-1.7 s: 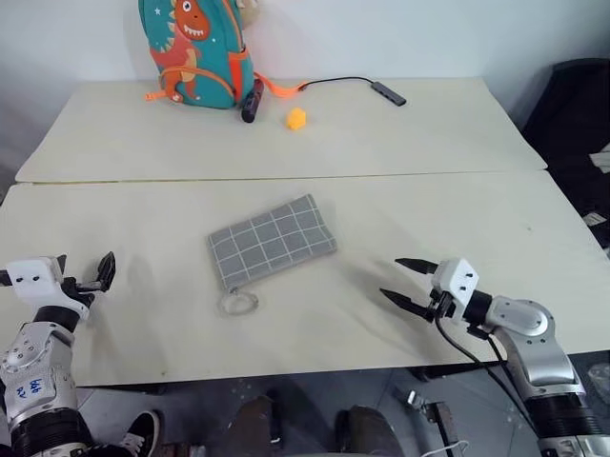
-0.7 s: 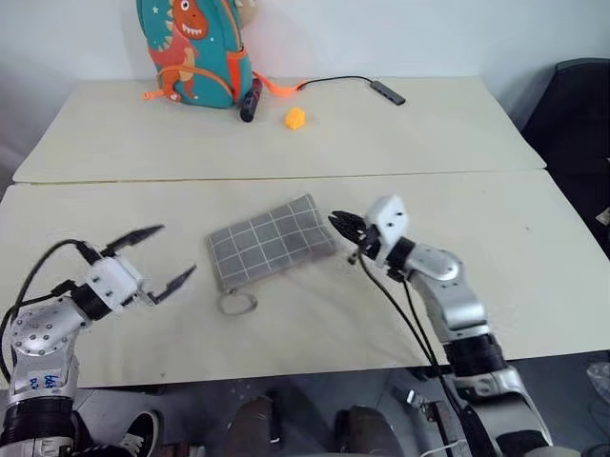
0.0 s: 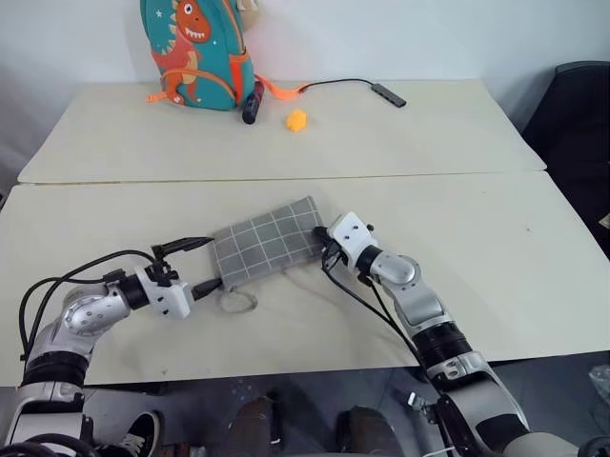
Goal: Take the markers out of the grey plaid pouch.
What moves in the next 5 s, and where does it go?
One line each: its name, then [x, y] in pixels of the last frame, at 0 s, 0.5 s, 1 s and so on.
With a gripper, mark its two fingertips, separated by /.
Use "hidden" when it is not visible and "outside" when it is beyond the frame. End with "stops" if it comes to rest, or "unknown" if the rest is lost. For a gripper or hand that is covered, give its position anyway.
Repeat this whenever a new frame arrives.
grey plaid pouch: [275, 242] [277, 237] [278, 233] [288, 231] [306, 233] [311, 238] [304, 240] [296, 239] [302, 240] [309, 239] [314, 241]
left gripper: [214, 238]/[225, 280] [223, 240]/[228, 269] [231, 242]/[230, 257] [245, 243]/[241, 250] [265, 243]/[261, 251] [269, 248]/[264, 256] [260, 251]/[256, 259] [252, 253]/[248, 261] [258, 253]/[254, 261] [265, 251]/[261, 259] [268, 249]/[265, 258]
right gripper: [314, 228]/[314, 235] [316, 223]/[310, 237] [319, 218]/[306, 238] [309, 235]/[292, 256] [282, 276]/[267, 288] [290, 274]/[286, 279] [338, 262]/[336, 266] [366, 245]/[360, 256] [354, 243]/[347, 257] [309, 255]/[308, 259] [307, 261]/[306, 265]

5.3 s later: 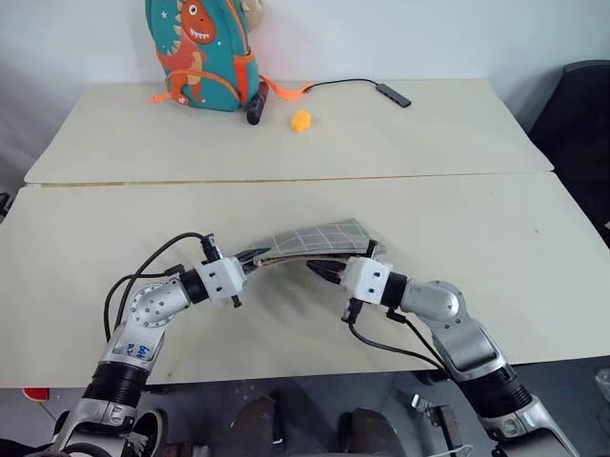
grey plaid pouch: [315, 242] [318, 241] [335, 246] [334, 246] [333, 248] [335, 250] [339, 250] [343, 251] [344, 251] stops
left gripper: [271, 248]/[267, 257] [274, 250]/[270, 259] [284, 255]/[284, 261] [293, 251]/[291, 258] [297, 252]/[295, 259] [300, 252]/[298, 258] [303, 250]/[301, 257] stops
right gripper: [308, 261]/[306, 265] [309, 255]/[307, 259] [298, 247]/[296, 253] [306, 245]/[304, 252] [308, 245]/[306, 253] [311, 245]/[309, 254] stops

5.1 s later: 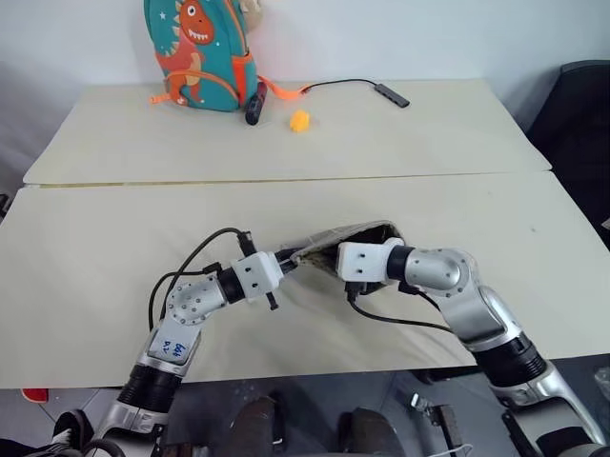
grey plaid pouch: [349, 251] [347, 245] [348, 244] [348, 245] [346, 239] [341, 244] stops
left gripper: [304, 248]/[304, 255] [309, 245]/[308, 252] [303, 237]/[305, 245] [302, 239]/[305, 248] [302, 237]/[307, 244] [302, 234]/[307, 241] [304, 241]/[309, 248] [305, 244]/[310, 251] stops
right gripper: [313, 246]/[312, 254] [316, 242]/[315, 251] [316, 238]/[315, 245] [319, 240]/[317, 246] [320, 236]/[318, 245] [317, 234]/[315, 244] [319, 241]/[316, 253] [318, 244]/[316, 257] [320, 247]/[317, 260] [323, 249]/[320, 262] [326, 251]/[322, 264]

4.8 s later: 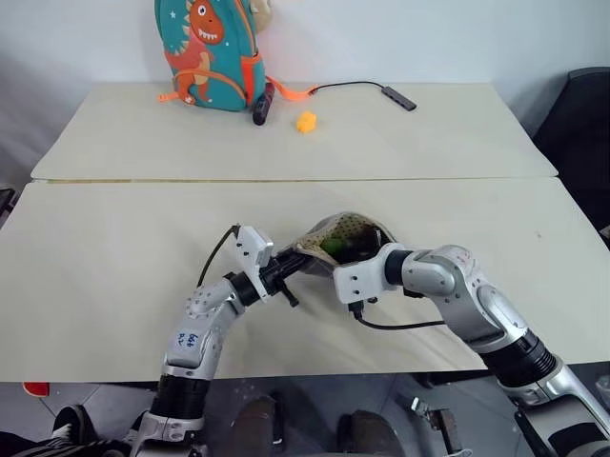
grey plaid pouch: [338, 246] [337, 247] [343, 251] [340, 256] [346, 252] [349, 247] [351, 252] [346, 248] stops
left gripper: [308, 250]/[313, 257] [302, 245]/[307, 253] [294, 251]/[299, 259] [297, 252]/[303, 262] [296, 249]/[302, 259] [299, 247]/[301, 259] [304, 250]/[307, 260] [300, 247]/[305, 255] [301, 252]/[304, 260] [307, 252]/[306, 260] [309, 251]/[306, 260]
right gripper: [328, 251]/[323, 265] [324, 250]/[320, 262] [316, 249]/[314, 257] [311, 243]/[307, 253] [314, 240]/[311, 250] [315, 241]/[312, 251] [320, 246]/[317, 257] [317, 244]/[315, 255] [314, 245]/[312, 257] [316, 246]/[314, 258] [315, 256]/[314, 265]

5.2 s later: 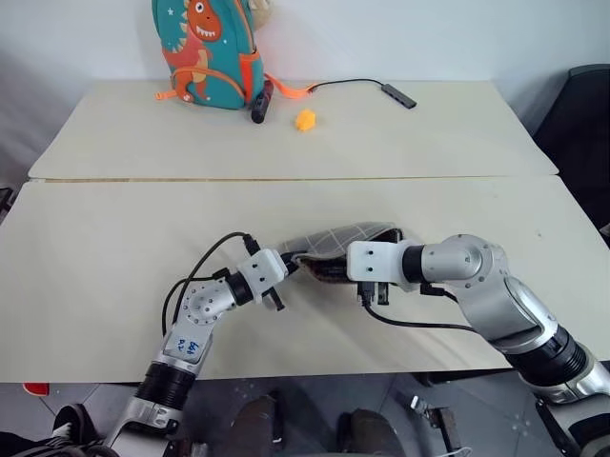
grey plaid pouch: [343, 249] [336, 238] [325, 232] [310, 225] [310, 227] [314, 230] [320, 233] [334, 231] [345, 230] stops
black marker with red cap: [336, 264] [350, 243] [387, 215] [439, 240] [438, 229] [441, 216] [442, 212] [442, 213] [442, 209] stops
green highlighter: hidden hidden [331, 232] [319, 227] [317, 229] hidden hidden hidden hidden hidden hidden
left gripper: [308, 251]/[305, 260] [296, 248]/[296, 255] [276, 240]/[280, 245] [262, 234]/[267, 238] [262, 237]/[267, 242] [266, 239]/[270, 244] [271, 241]/[275, 247] [287, 247]/[292, 252] [305, 249]/[310, 255] stops
right gripper: [314, 262]/[314, 269] [331, 240]/[330, 249] [381, 210]/[379, 225] [436, 236]/[430, 252] [431, 226]/[410, 262] [372, 212]/[356, 246] [311, 218]/[305, 236] [309, 225]/[306, 241] [306, 231]/[304, 244] stops

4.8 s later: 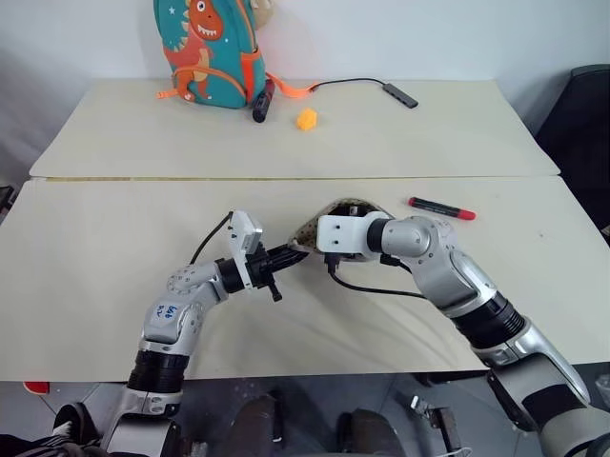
grey plaid pouch: [343, 231] [337, 234] [328, 238] [339, 240] [340, 245] [341, 251] [335, 241] [326, 223] [316, 206] [264, 215] [223, 222]
green highlighter: hidden hidden hidden hidden hidden [337, 255] [342, 253] [350, 251] [357, 250] [400, 255] [418, 247]
left gripper: [304, 247]/[309, 252] [302, 251]/[307, 257] [297, 255]/[302, 262] [300, 250]/[304, 257] [295, 248]/[300, 256] [292, 245]/[297, 252] [286, 238]/[291, 245] [281, 231]/[286, 237] [275, 225]/[280, 229] [229, 234]/[233, 238] [193, 238]/[197, 242]
right gripper: [307, 232]/[305, 245] [300, 235]/[298, 247] [295, 235]/[292, 247] [306, 234]/[303, 245] [313, 238]/[311, 248] [315, 243]/[312, 254] [321, 239]/[317, 253] [334, 235]/[327, 250] [347, 231]/[337, 248] [389, 240]/[382, 252] [405, 230]/[394, 246]

